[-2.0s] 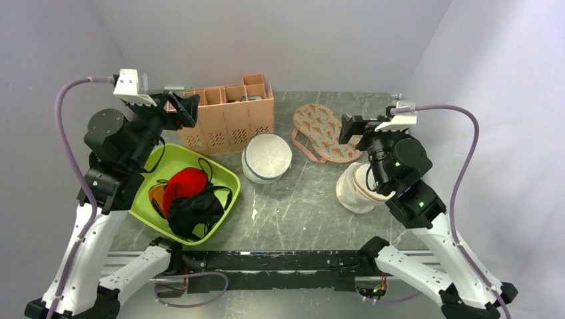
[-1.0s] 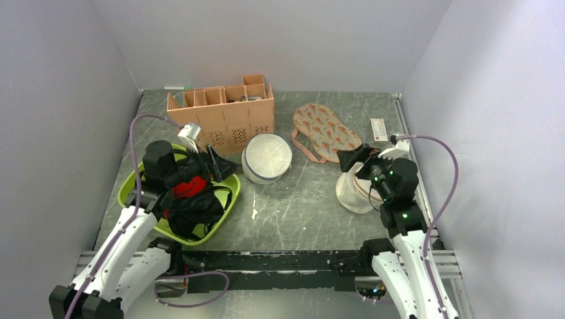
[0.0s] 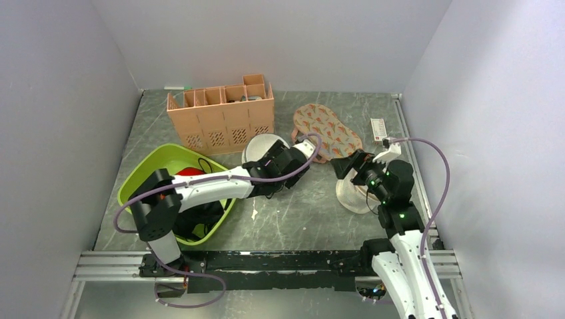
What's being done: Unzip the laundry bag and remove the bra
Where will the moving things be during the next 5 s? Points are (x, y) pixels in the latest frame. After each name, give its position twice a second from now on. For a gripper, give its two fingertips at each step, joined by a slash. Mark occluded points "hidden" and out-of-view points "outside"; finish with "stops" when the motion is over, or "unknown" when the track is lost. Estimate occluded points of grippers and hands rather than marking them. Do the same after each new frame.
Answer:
white mesh laundry bag: (267, 159) (266, 162) (266, 168) (267, 175) (267, 175) (267, 175) (268, 175) (271, 173) (277, 171) (279, 171) (281, 171)
robot's left gripper: (273, 157)/(290, 172) (281, 164)/(284, 167) (278, 175)/(278, 176) (278, 185)/(279, 186) (276, 184)/(277, 184) (278, 185)/(279, 186) (279, 184)/(279, 184) (274, 180)/(275, 181) (266, 176)/(283, 185) (276, 174)/(290, 181) (286, 174)/(289, 176)
robot's right gripper: (332, 159)/(352, 163) (330, 161)/(350, 165) (295, 182)/(310, 179) (285, 185)/(292, 182) (281, 183)/(287, 180) (283, 183)/(285, 182) (295, 169)/(296, 169) (295, 171)/(295, 171) (294, 178)/(295, 177) stops

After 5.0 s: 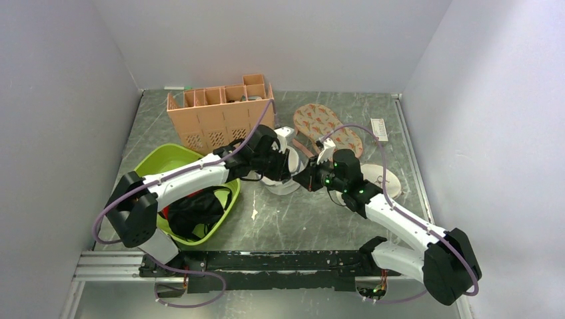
robot's left gripper: (287, 174)/(289, 176) (287, 174)/(287, 174) (279, 174)/(281, 174) (272, 170)/(285, 178) (282, 171)/(289, 175) (284, 171)/(290, 174) (286, 171)/(286, 171) (281, 171)/(281, 171) (276, 170)/(286, 176) (284, 164)/(294, 170) (289, 167)/(290, 168)
robot's right gripper: (294, 177)/(294, 177) (300, 170)/(301, 170) (299, 164)/(300, 164) (292, 173)/(293, 173) (291, 173)/(292, 173) (292, 173)/(292, 173) (293, 171)/(294, 170) (298, 160)/(298, 160) (297, 160)/(298, 159) (291, 169)/(292, 168) (291, 169)/(292, 169)

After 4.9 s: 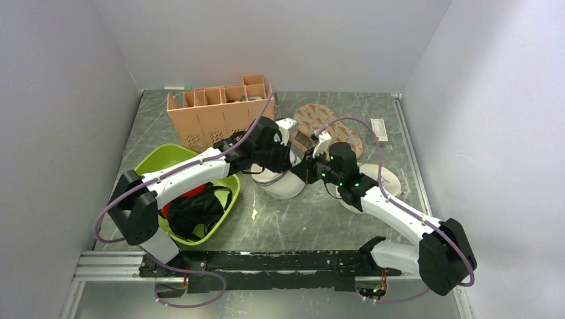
robot's left gripper: (289, 166)/(291, 167) (285, 170)/(285, 170) (279, 171)/(280, 171) (273, 168)/(287, 176) (283, 169)/(287, 172) (283, 168)/(283, 168) (278, 166)/(284, 170) (279, 165)/(292, 173) (283, 166)/(295, 173) (289, 168)/(289, 168) (283, 164)/(283, 164)

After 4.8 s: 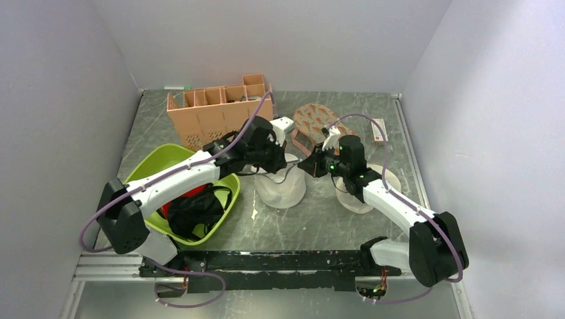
robot's left gripper: (285, 164)/(285, 164) (275, 164)/(287, 171) (278, 168)/(291, 176) (285, 172)/(285, 172) (278, 167)/(278, 167) (273, 167)/(288, 178) (280, 166)/(296, 180) (283, 165)/(297, 175) (287, 170)/(288, 171) (276, 165)/(276, 165) (272, 166)/(272, 166)
robot's right gripper: (299, 164)/(300, 164) (297, 168)/(297, 168) (292, 172)/(293, 172) (293, 173)/(293, 172) (297, 167)/(298, 167) (295, 170)/(295, 170) (294, 171)/(294, 171) (294, 173)/(295, 172) (294, 173)/(294, 173) (294, 167)/(294, 167) (288, 167)/(289, 167)

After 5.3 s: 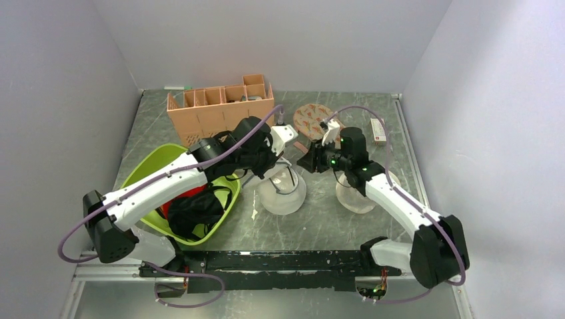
white mesh laundry bag: (281, 187) (282, 189) (283, 191) (281, 185) (280, 182) (278, 178) (277, 172) (279, 169) (284, 171) (288, 179) (288, 179)
white bra: hidden hidden hidden hidden hidden hidden (278, 187) (279, 183) (285, 180) (291, 176) (291, 176)
robot's left gripper: (274, 165)/(274, 165) (276, 168)/(276, 168) (267, 158)/(277, 169) (240, 164)/(261, 168) (251, 175)/(262, 173) (261, 162)/(262, 162) (266, 152)/(266, 152) (264, 149)/(265, 150) (252, 157)/(267, 161) (266, 174)/(281, 179) (268, 169)/(282, 173)
robot's right gripper: (297, 162)/(303, 159) (284, 167)/(292, 155) (278, 169)/(278, 168) (285, 163)/(286, 162) (286, 161)/(286, 161) (289, 158)/(290, 157) (292, 164)/(302, 158) (295, 152)/(295, 152) (301, 150)/(302, 150) (316, 160)/(334, 166) (298, 174)/(311, 170)

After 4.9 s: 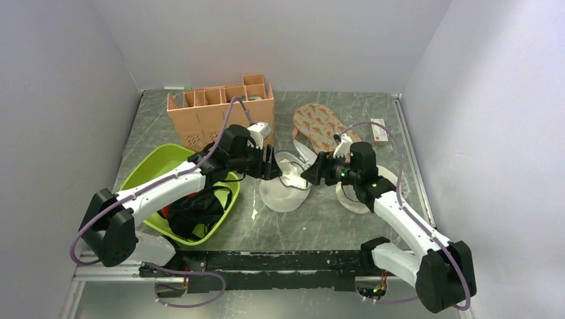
white bra: (291, 176) (290, 177) (289, 178) (290, 179) (290, 179) (289, 179) (289, 178) (289, 177) (291, 167) (269, 143) (252, 130)
robot's left gripper: (269, 169)/(282, 174) (255, 165)/(272, 168) (248, 164)/(265, 167) (242, 160)/(260, 163) (279, 153)/(293, 161) (285, 156)/(295, 166) (283, 158)/(292, 168) (288, 163)/(288, 163) (286, 152)/(286, 152) (272, 113)/(272, 113) (228, 118)/(228, 118)
robot's right gripper: (301, 174)/(314, 172) (275, 181)/(292, 177) (264, 188)/(277, 185) (276, 167)/(292, 163) (304, 178)/(318, 180) (305, 179)/(309, 180) (306, 179)/(308, 179) stops

